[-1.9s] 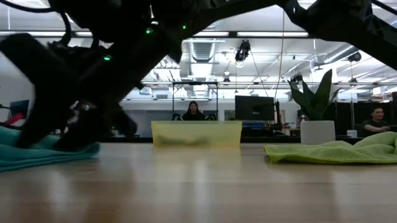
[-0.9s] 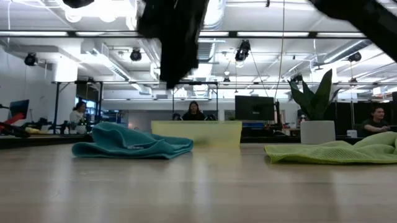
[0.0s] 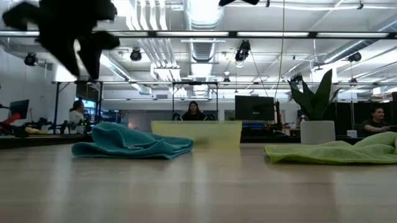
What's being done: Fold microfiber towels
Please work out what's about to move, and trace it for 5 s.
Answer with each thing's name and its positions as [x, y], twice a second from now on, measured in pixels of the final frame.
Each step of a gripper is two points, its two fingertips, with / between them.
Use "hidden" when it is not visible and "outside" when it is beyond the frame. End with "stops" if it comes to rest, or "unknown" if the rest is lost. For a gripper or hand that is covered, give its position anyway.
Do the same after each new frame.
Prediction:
teal microfiber towel: [131, 144] [131, 144] [131, 144] [131, 144] [131, 142] [130, 133] [128, 128] [125, 131] [122, 133] stops
robot's left gripper: [94, 80]/[79, 79] [105, 104]/[85, 108] [105, 127]/[85, 134] [123, 125]/[104, 134] [111, 122]/[110, 122] [139, 73]/[139, 73] [140, 68]/[140, 68] [131, 78]/[131, 78] [130, 76]/[130, 76] [129, 72]/[129, 72] [127, 73]/[127, 73]
robot's right gripper: outside/[220, 5] [206, 4]/[213, 26] [196, 20]/[205, 43] [193, 14]/[202, 38] [193, 14]/[202, 38] [194, 13]/[202, 37] [177, 30]/[185, 47] [115, 58]/[136, 78] [121, 64]/[147, 81] [132, 112]/[157, 117] [134, 106]/[150, 109]

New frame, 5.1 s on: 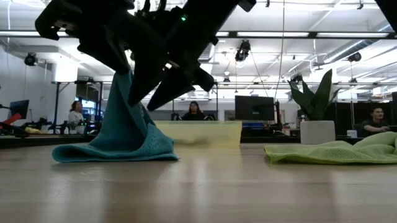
teal microfiber towel: [120, 133] [120, 133] [118, 134] [120, 133] [120, 133] [120, 133] [121, 132] [125, 127] [140, 115] [197, 74] [193, 74]
robot's left gripper: [127, 73]/[127, 73] [126, 74]/[126, 74] [119, 79]/[119, 79] [123, 76]/[123, 76] [123, 76]/[123, 76] [125, 75]/[125, 75] [124, 75]/[124, 75] [122, 76]/[122, 76] [121, 70]/[121, 70] [142, 22]/[142, 22] [150, 14]/[150, 14]
robot's right gripper: [132, 104]/[148, 108] [147, 119]/[154, 120] [157, 101]/[157, 101] [119, 81]/[134, 91] [120, 117]/[144, 124] [126, 117]/[149, 120] [132, 134]/[150, 134] [141, 122]/[142, 122] [167, 76]/[167, 76] [197, 22]/[197, 22] [200, 13]/[200, 13]

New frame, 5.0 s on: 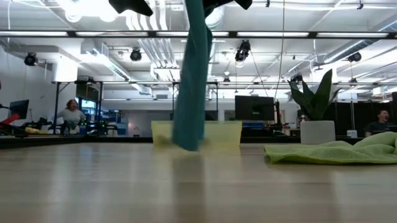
teal microfiber towel: [193, 74] [209, 57] [201, 55] [207, 57] [206, 58] [203, 57] [205, 57] [204, 58] [194, 63] [195, 76] [179, 103]
robot's left gripper: [150, 14]/[150, 14] outside [183, 1]/outside [194, 2]/outside [205, 1]/outside [201, 7]/outside [201, 6]/outside [200, 5]/[203, 1] [164, 6]/[164, 6] [159, 31]/[159, 31] [138, 5]/[138, 5]
robot's right gripper: [200, 13]/[200, 13] [208, 10]/[208, 10] [210, 6]/[210, 6] [209, 8]/[209, 8] [209, 10]/[209, 10] [209, 9]/[209, 9] [209, 9]/[209, 9] [210, 10]/[210, 10] [207, 7]/[207, 7] [202, 24]/[202, 24] outside

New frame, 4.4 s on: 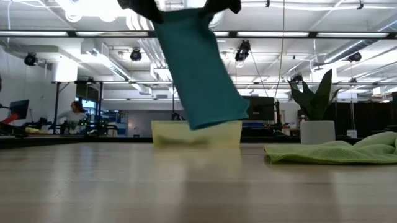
teal microfiber towel: [198, 71] [182, 97] [166, 124] [149, 149] [161, 143] [169, 141] [171, 138] [171, 126] [171, 127] [169, 132] [167, 139]
robot's left gripper: [159, 26]/[159, 26] [146, 21]/[146, 21] [123, 27]/[123, 27] [106, 115]/[106, 115] [143, 84]/[143, 84] [142, 130]/[142, 130] [138, 158]/[138, 158] [140, 143]/[140, 143] [128, 137]/[128, 137] [126, 98]/[126, 98] [125, 99]/[125, 99]
robot's right gripper: [202, 19]/[202, 19] [200, 11]/[200, 11] [191, 10]/[191, 10] [197, 126]/[197, 126] [193, 119]/[193, 119] [186, 113]/[186, 113] [184, 106]/[184, 106] [181, 86]/[181, 86] [179, 93]/[179, 93] [184, 118]/[184, 118] [188, 148]/[188, 148]

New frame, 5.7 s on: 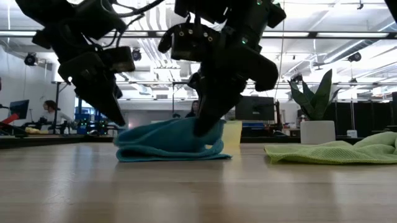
teal microfiber towel: [171, 141] [172, 144] [173, 147] [173, 148] [173, 148] [171, 149] [172, 149] [171, 150] [166, 152] stops
robot's left gripper: [122, 125]/[122, 125] [130, 126]/[130, 126] [148, 111]/[148, 111] [155, 135]/[155, 135] [152, 136]/[152, 136] [142, 140]/[142, 140] [130, 167]/[130, 167] [123, 151]/[123, 151] [137, 117]/[137, 117] [126, 155]/[126, 155] [133, 106]/[133, 106]
robot's right gripper: [197, 135]/[197, 135] [202, 144]/[201, 143] [188, 77]/[189, 82] [195, 130]/[197, 131] [182, 139]/[182, 139] [186, 157]/[186, 157] [187, 157]/[187, 157] [186, 139]/[186, 139] [181, 123]/[181, 123] [186, 144]/[186, 144] [189, 95]/[190, 96]

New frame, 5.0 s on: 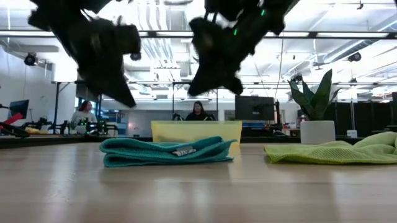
teal microfiber towel: [166, 152] [166, 152] [154, 152] [105, 155] [104, 155] [68, 157] [56, 157] [97, 141] [137, 126] [178, 111] [183, 114]
robot's left gripper: [133, 106]/[133, 106] [128, 59]/[128, 59] [119, 39]/[119, 39] [105, 29]/[105, 29] [106, 35]/[106, 35] [104, 26]/[104, 26] stops
robot's right gripper: [189, 95]/[190, 96] [210, 94]/[220, 108] [184, 143]/[203, 159] [150, 141]/[172, 159] [146, 155]/[170, 172] [131, 175]/[150, 191] [140, 181]/[141, 181] [169, 128]/[169, 128] [172, 99]/[172, 99] [182, 89]/[182, 89] [188, 99]/[188, 99]

